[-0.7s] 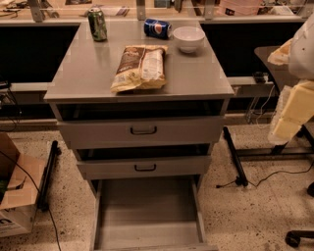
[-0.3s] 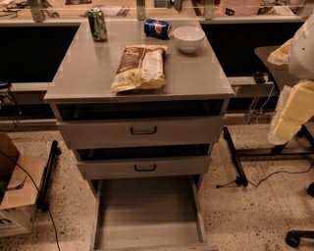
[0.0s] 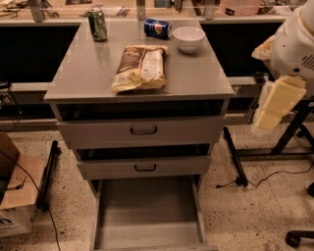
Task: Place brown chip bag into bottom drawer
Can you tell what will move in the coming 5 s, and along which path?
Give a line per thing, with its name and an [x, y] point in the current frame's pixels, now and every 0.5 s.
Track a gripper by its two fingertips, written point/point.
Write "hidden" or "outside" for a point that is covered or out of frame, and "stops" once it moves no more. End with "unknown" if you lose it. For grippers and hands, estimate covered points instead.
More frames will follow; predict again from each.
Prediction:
brown chip bag: [140, 68] [140, 68] [140, 68] [140, 68] [140, 68] [140, 68] [140, 68] [139, 68] [138, 66] [135, 68] [127, 81]
robot gripper: [259, 131]/[254, 55] [227, 119]/[228, 50] [213, 115]/[216, 50] [201, 111]/[207, 50] [177, 97]/[187, 48] [163, 92]/[174, 50] [150, 88]/[161, 51] [145, 88]/[156, 56] [143, 85]/[150, 64] [138, 81]/[141, 71] [130, 88]/[132, 79]

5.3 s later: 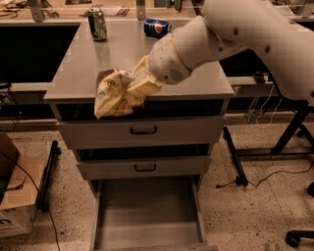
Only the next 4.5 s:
brown chip bag: [121, 93] [135, 146] [138, 175] [134, 181] [133, 192] [135, 213] [141, 228] [150, 235] [158, 238] [160, 238]
robot gripper: [127, 95]/[128, 85] [146, 142]/[144, 131] [149, 169]/[147, 159] [143, 174]/[140, 166] [141, 186]/[138, 178] [141, 206]/[139, 199] [146, 224]/[144, 217] [155, 232]/[152, 226] [164, 238]/[161, 231] [168, 239]/[166, 233]

